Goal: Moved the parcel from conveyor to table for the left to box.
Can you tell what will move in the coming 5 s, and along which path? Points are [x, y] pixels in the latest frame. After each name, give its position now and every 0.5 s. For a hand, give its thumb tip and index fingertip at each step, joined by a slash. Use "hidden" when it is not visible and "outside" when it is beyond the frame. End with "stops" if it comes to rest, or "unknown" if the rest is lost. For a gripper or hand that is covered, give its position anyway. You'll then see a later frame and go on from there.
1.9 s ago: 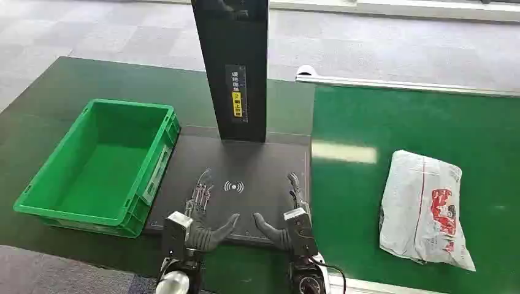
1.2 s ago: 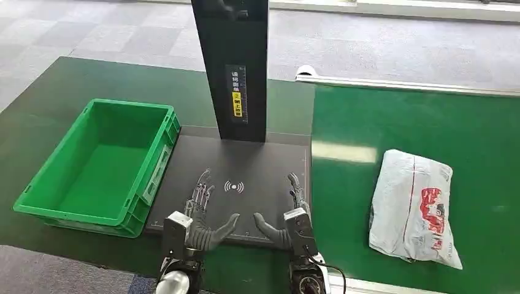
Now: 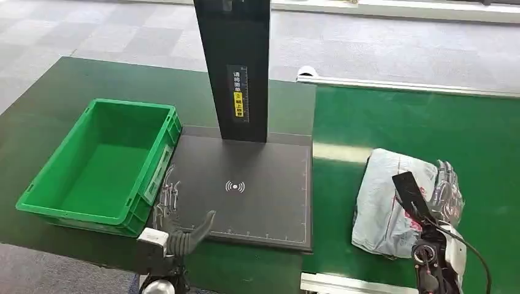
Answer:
white plastic parcel with red print: [396, 205] [389, 204] [386, 201] [384, 197] [421, 187] [392, 186] [292, 220] [270, 222] [273, 220] [280, 219] [283, 219]
left robot hand: [213, 212]/[173, 166] [213, 209]/[173, 165] [212, 208]/[172, 165] [210, 209]/[170, 165] [202, 208]/[161, 168] [197, 204]/[155, 167] [199, 198]/[156, 160] [200, 197]/[159, 158] [199, 200]/[159, 162] [214, 205]/[175, 161] [252, 227]/[231, 168]
right robot hand: [403, 206]/[441, 161] [389, 221]/[418, 186] [387, 223]/[409, 195] [392, 215]/[409, 193] [424, 199]/[446, 174] [387, 194]/[404, 170] [314, 213]/[319, 182] [290, 216]/[284, 185] [294, 215]/[319, 158] [304, 209]/[329, 151] [344, 207]/[376, 140]

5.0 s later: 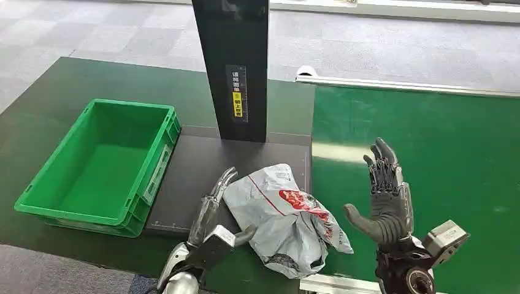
white plastic parcel with red print: [284, 219] [284, 220] [287, 225] [290, 227] [291, 229] [286, 223] [256, 201] [168, 164] [133, 112] [136, 107] [134, 119]
white plastic parcel with red print: hidden hidden hidden hidden hidden hidden hidden [518, 186] [516, 191] [514, 198] [512, 203]
left robot hand: [254, 228]/[235, 168] [261, 234]/[244, 173] [267, 239]/[258, 183] [271, 239]/[268, 187] [269, 231]/[270, 198] [262, 225]/[259, 200] [217, 210]/[207, 182] [117, 193]/[90, 155] [100, 132]/[72, 113] [110, 129]/[87, 107] [118, 136]/[96, 116]
right robot hand: [347, 207]/[379, 139] [354, 207]/[388, 138] [361, 207]/[398, 134] [362, 198]/[401, 124] [359, 191]/[399, 118] [359, 187]/[398, 115] [362, 187]/[401, 118] [367, 191]/[406, 124] [368, 181]/[410, 114] stops

